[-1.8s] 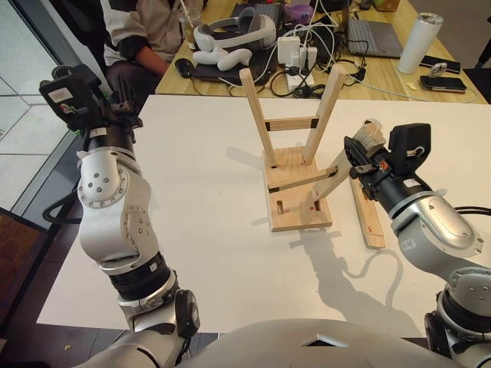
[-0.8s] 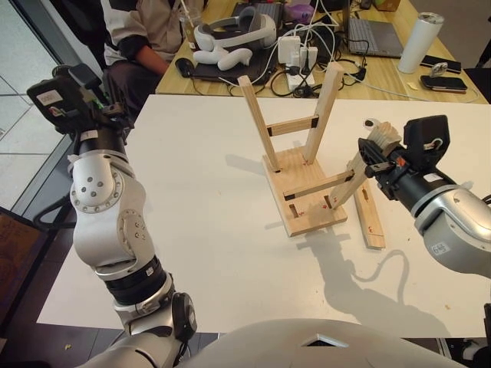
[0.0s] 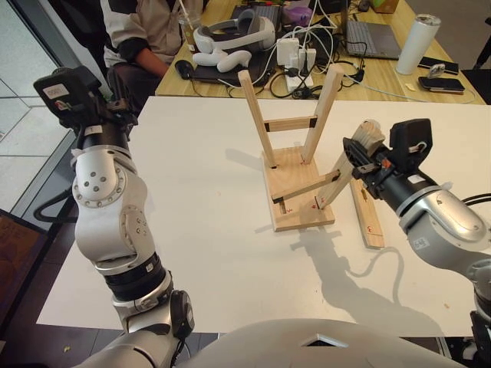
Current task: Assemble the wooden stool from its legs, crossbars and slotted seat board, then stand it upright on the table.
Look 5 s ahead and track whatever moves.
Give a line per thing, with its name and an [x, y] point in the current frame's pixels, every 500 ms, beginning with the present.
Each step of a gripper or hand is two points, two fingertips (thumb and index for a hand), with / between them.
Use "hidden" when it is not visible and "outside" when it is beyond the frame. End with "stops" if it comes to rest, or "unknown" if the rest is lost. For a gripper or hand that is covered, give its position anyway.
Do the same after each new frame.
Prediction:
wooden stool seat with attached legs: [296, 159] [287, 163] [282, 148] [282, 140] [278, 138] stops
wooden leg with crossbar: [341, 169] [337, 168] [326, 157] [321, 151] [317, 149] stops
slotted wooden leg: [366, 203] [366, 203] [366, 203] [366, 203] [366, 203] [366, 203] [366, 203] [366, 203] [363, 202] [363, 196] [403, 90]
left gripper: [113, 71]/[94, 77] [113, 71]/[94, 77] [117, 69]/[97, 76] [122, 66]/[101, 73] [123, 66]/[101, 73] [128, 74]/[104, 81] [156, 115]/[123, 122] [168, 128]/[130, 134] [166, 123]/[127, 130] [162, 119]/[124, 125] [159, 51]/[118, 53]
right gripper: [344, 139]/[364, 134] [343, 140]/[361, 135] [333, 129]/[351, 126] [328, 123]/[347, 120] [324, 105]/[347, 103] [335, 71]/[373, 68] [363, 173]/[395, 170] [358, 213]/[388, 209] [355, 214]/[375, 212] [357, 207]/[373, 206] [381, 88]/[409, 87]

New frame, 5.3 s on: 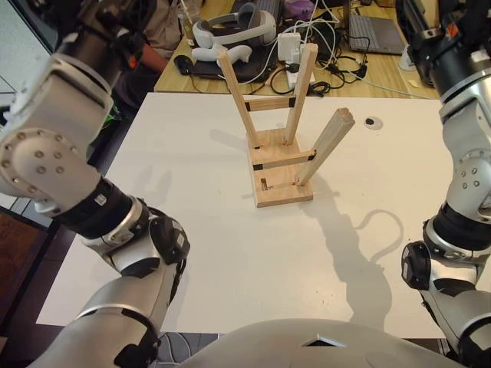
slotted wooden leg: [433, 11] [328, 47] [279, 67] [268, 78] [253, 81] [241, 76] [234, 86] [236, 90] [240, 91] [231, 87] [222, 84]
left gripper: [157, 0]/[115, 0] [230, 3]/[200, 0] [258, 10]/[235, 5] [258, 20]/[237, 13] [252, 19]/[233, 11] [236, 3]/[217, 1] [235, 16]/[216, 10] [240, 29]/[220, 22] [244, 41]/[224, 32] [235, 35]/[216, 27] [226, 29]/[207, 22]
right gripper: [399, 0]/[435, 0] [312, 56]/[345, 46] [279, 93]/[308, 75] [284, 116]/[307, 93] [280, 132]/[301, 104] [264, 132]/[285, 108] [261, 145]/[280, 122] [267, 147]/[284, 123] [274, 146]/[290, 120] [263, 147]/[283, 108] [252, 149]/[276, 95]

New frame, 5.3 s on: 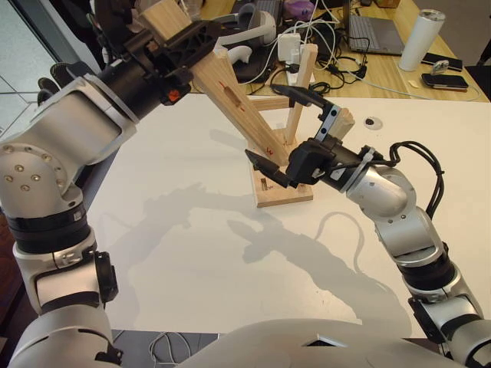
wooden leg with crossbar: [317, 149] [317, 149] [317, 149] [317, 149] [312, 150] [306, 151] [302, 152] stops
slotted wooden leg: [216, 81] [196, 69] [157, 84] [176, 138] [194, 155] [205, 153] [216, 160] [211, 153] [215, 153] stops
left gripper: [220, 25]/[203, 18] [193, 18]/[174, 13] [155, 49]/[135, 52] [173, 111]/[155, 115] [186, 129]/[170, 134] [195, 126]/[178, 131] [206, 134]/[190, 138] [202, 125]/[185, 129] [209, 123]/[192, 127] [211, 125]/[194, 128] [213, 128]/[196, 131]
right gripper: [245, 150]/[272, 87] [253, 127]/[288, 63] [370, 24]/[423, 12] [390, 79]/[440, 87] [356, 131]/[400, 136] [344, 134]/[389, 135] [369, 119]/[417, 125] [365, 119]/[414, 124] stops

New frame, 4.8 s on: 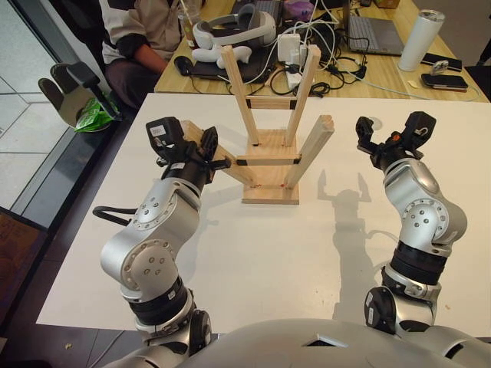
wooden stool seat with attached legs: [272, 136] [271, 138] [271, 139] [292, 147] [298, 151] [298, 150] [299, 148] [302, 143] [305, 138] stops
wooden leg with crossbar: [301, 153] [296, 153] [297, 155] [316, 165] [319, 169] [316, 170] [317, 168] [334, 158] [350, 148] [357, 145] [357, 145]
slotted wooden leg: [218, 154] [217, 156] [223, 154] [244, 155] [250, 156] [248, 154] [249, 151] [264, 150] [279, 150] [288, 149] [289, 151]
left gripper: [213, 127]/[196, 130] [212, 130]/[195, 133] [219, 127]/[203, 129] [244, 128]/[226, 128] [252, 137]/[235, 135] [247, 117]/[227, 120] [237, 92]/[216, 100] [216, 80]/[199, 88] [194, 69]/[182, 75] [203, 83]/[189, 94] [206, 87]/[192, 99]
right gripper: [363, 117]/[411, 122] [361, 117]/[410, 122] [360, 117]/[408, 121] [358, 117]/[406, 121] [357, 117]/[405, 121] [363, 58]/[418, 60] [364, 14]/[425, 13] [342, 87]/[391, 79] [320, 159]/[357, 145] [320, 120]/[354, 111] [304, 141]/[337, 132]

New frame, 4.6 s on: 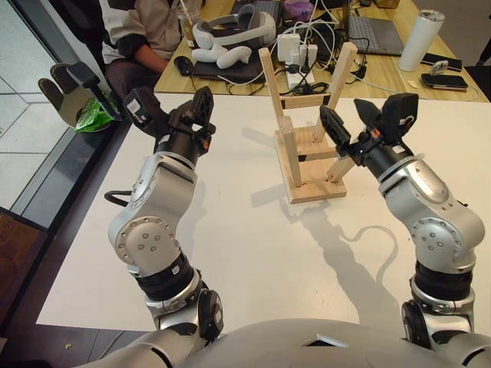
wooden stool seat with attached legs: [308, 136] [307, 138] [309, 136] [315, 136] [308, 138] [301, 139] [296, 140] [297, 140] [295, 139] [283, 139] [271, 138]
wooden leg with crossbar: [358, 144] [357, 145] [360, 143] [363, 149] [345, 153] [327, 157] [314, 159] [319, 159] [321, 159] [307, 157] [293, 156]
slotted wooden leg: [290, 149] [288, 151] [288, 149] [289, 150] [273, 146] [256, 142] [244, 140] [248, 143] [248, 146] [234, 146] [220, 146]
left gripper: [206, 87]/[192, 99] [206, 87]/[192, 99] [208, 84]/[192, 97] [209, 83]/[193, 95] [219, 67]/[201, 79] [229, 52]/[209, 63] [241, 42]/[220, 51] [263, 55]/[241, 55] [276, 59]/[254, 53] [252, 29]/[231, 26] [229, 0]/[207, 0]
right gripper: [321, 107]/[355, 99] [300, 149]/[333, 140] [305, 67]/[352, 57] [293, 110]/[329, 100] [305, 127]/[334, 120] [317, 145]/[340, 141] [327, 159]/[344, 157] [330, 159]/[346, 157] [332, 158]/[348, 157] [330, 156]/[347, 157] [328, 154]/[345, 156]

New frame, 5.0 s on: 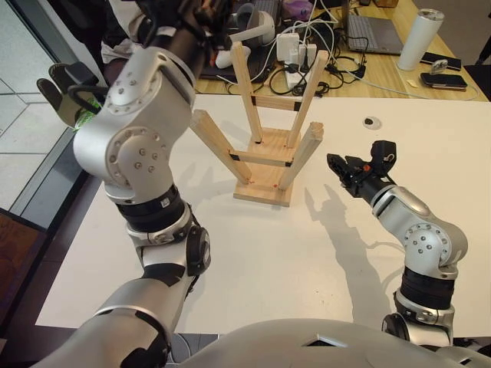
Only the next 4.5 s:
wooden stool seat with attached legs: [271, 138] [272, 138] [277, 138] [280, 140] [287, 144] [288, 145] [262, 179] [229, 199] [227, 194] [227, 191]
wooden leg with crossbar: [293, 156] [295, 156] [306, 154] [322, 152] [333, 158] [335, 159] [336, 176] [305, 197] [304, 187] [305, 179]
slotted wooden leg: [220, 146] [222, 146] [233, 148] [247, 159] [257, 165] [259, 166] [277, 193] [248, 252] [254, 241] [261, 233]
left gripper: [229, 0]/[207, 0] [146, 67]/[132, 73] [223, 151]/[212, 152] [209, 144]/[196, 147] [227, 133]/[212, 136] [134, 123]/[118, 125] [268, 132]/[253, 134] [252, 130]/[236, 134] [226, 68]/[210, 72] [203, 11]/[188, 12]
right gripper: [328, 154]/[345, 156] [330, 150]/[348, 152] [331, 145]/[343, 143] [370, 136]/[379, 138] [346, 135]/[357, 135] [406, 142]/[415, 143] [348, 140]/[357, 139] [341, 108]/[358, 110] [338, 125]/[360, 120] [316, 153]/[339, 143]
human hand: outside [207, 10]/[214, 15] [192, 21]/[199, 25] [190, 23]/[197, 26] [190, 20]/[197, 24] [190, 19]/[197, 23] [189, 21]/[195, 29] [177, 2]/[185, 6] stops

